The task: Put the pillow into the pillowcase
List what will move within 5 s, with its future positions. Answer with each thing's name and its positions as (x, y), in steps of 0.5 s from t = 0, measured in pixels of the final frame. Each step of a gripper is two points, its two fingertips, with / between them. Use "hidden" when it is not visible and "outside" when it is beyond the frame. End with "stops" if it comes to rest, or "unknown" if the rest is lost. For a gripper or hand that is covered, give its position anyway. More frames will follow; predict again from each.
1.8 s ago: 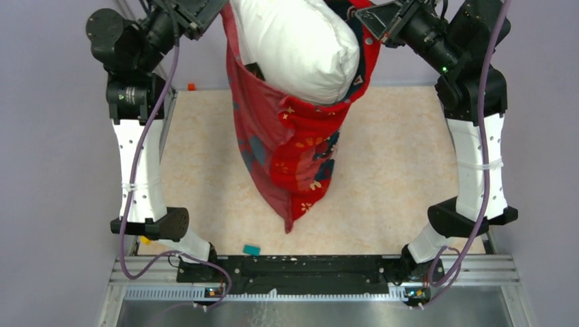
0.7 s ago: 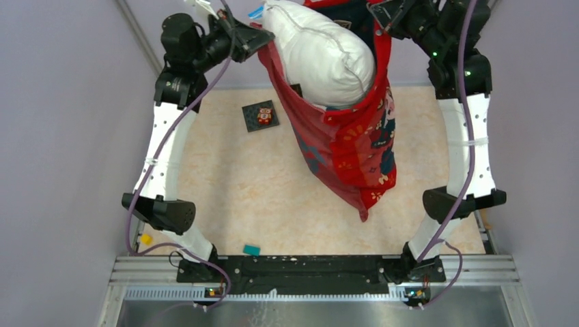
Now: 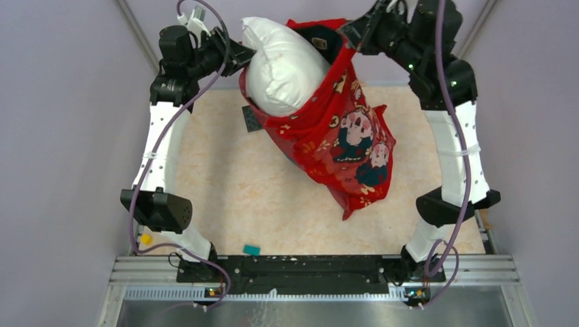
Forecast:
white pillow: (317, 101) (331, 101) (328, 103) (326, 103) (326, 104) (328, 105) (328, 107) (328, 106) (324, 104) stops
red patterned pillowcase: (327, 114) (344, 110) (342, 110) (342, 110) (343, 109) (344, 108) (344, 108) (343, 109) (339, 113) (340, 119) (335, 117)
robot's left gripper: (253, 57)/(258, 52) (254, 75)/(272, 74) (293, 138)/(309, 151) (308, 114)/(330, 132) (315, 109)/(335, 125) (318, 120)/(336, 134) (321, 129)/(337, 141) (336, 132)/(336, 132) (296, 67)/(296, 67) (336, 50)/(336, 50) (302, 68)/(319, 77)
robot's right gripper: (344, 27)/(344, 27) (379, 11)/(379, 11) (379, 11)/(379, 11) (377, 12)/(377, 12) (376, 12)/(376, 12) (376, 12)/(376, 12) (374, 13)/(374, 13) (371, 14)/(371, 14) (354, 19)/(354, 19) (345, 26)/(345, 26) (361, 14)/(361, 14)

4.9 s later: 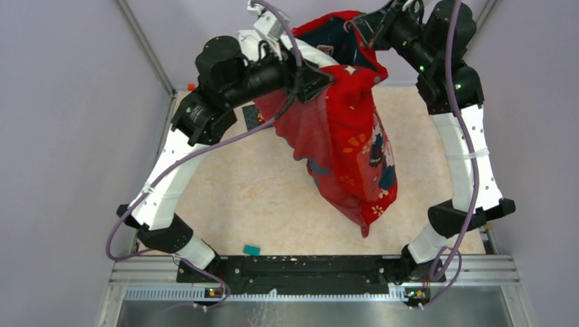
white pillow: (324, 105) (317, 107) (318, 108) (318, 108) (328, 105) (341, 101) (350, 101) (347, 100) (345, 98) (346, 105) (373, 142)
red patterned pillowcase: (337, 117) (322, 114) (324, 115) (324, 116) (333, 118) (344, 121) (351, 124) (353, 117) (355, 108) (354, 110) (373, 142)
robot's left gripper: (318, 64)/(333, 75) (205, 78)/(238, 73) (201, 88)/(217, 72) (219, 82)/(219, 65) (237, 74)/(237, 60) (235, 60)/(235, 60) (315, 23)/(315, 23) (328, 17)/(328, 17) (309, 34)/(309, 34) (297, 64)/(297, 64) (285, 158)/(285, 158)
robot's right gripper: (355, 18)/(355, 18) (370, 13)/(370, 13) (378, 17)/(378, 17) (379, 20)/(379, 20) (379, 23)/(379, 23) (378, 22)/(378, 22) (351, 19)/(351, 19) outside outside (329, 12)/(329, 12) (287, 104)/(287, 104)

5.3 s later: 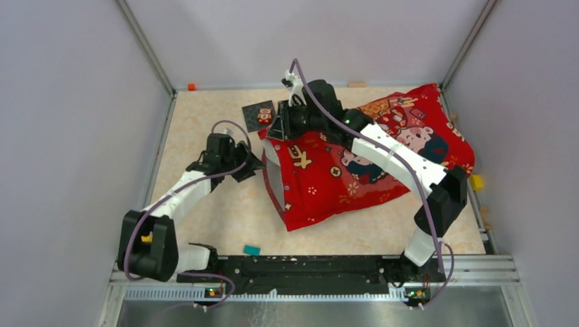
red patterned pillowcase: (364, 158) (353, 158) (343, 157) (338, 158) (337, 158) (337, 159) (337, 157) (338, 153) stops
robot's left gripper: (255, 172)/(265, 164) (245, 156)/(258, 143) (280, 142)/(280, 142) (243, 120)/(260, 108) (227, 154)/(245, 144) (229, 161)/(229, 161) (219, 167)/(236, 156) (237, 154)/(240, 152) (226, 154)/(236, 148) (234, 141)/(246, 137) (239, 142)/(239, 142)
robot's right gripper: (267, 134)/(271, 133) (297, 117)/(318, 112) (326, 148)/(346, 146) (301, 136)/(321, 134) (357, 120)/(380, 123) (365, 131)/(385, 136) (366, 128)/(385, 132) (368, 123)/(387, 128) (369, 121)/(388, 127) stops

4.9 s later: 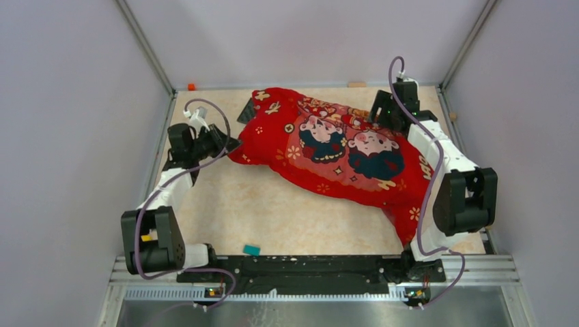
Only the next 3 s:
red patterned pillowcase: (338, 149) (332, 154) (327, 160) stops
robot's left gripper: (240, 142)/(241, 141) (215, 147)/(215, 147) (205, 178)/(205, 178) (197, 178)/(205, 170) (219, 136)/(244, 128) (274, 138)/(300, 141) (272, 133)/(299, 137)
robot's right gripper: (371, 117)/(389, 123) (375, 116)/(393, 123) (378, 121)/(395, 127) (361, 111)/(383, 115) (356, 124)/(381, 126) stops

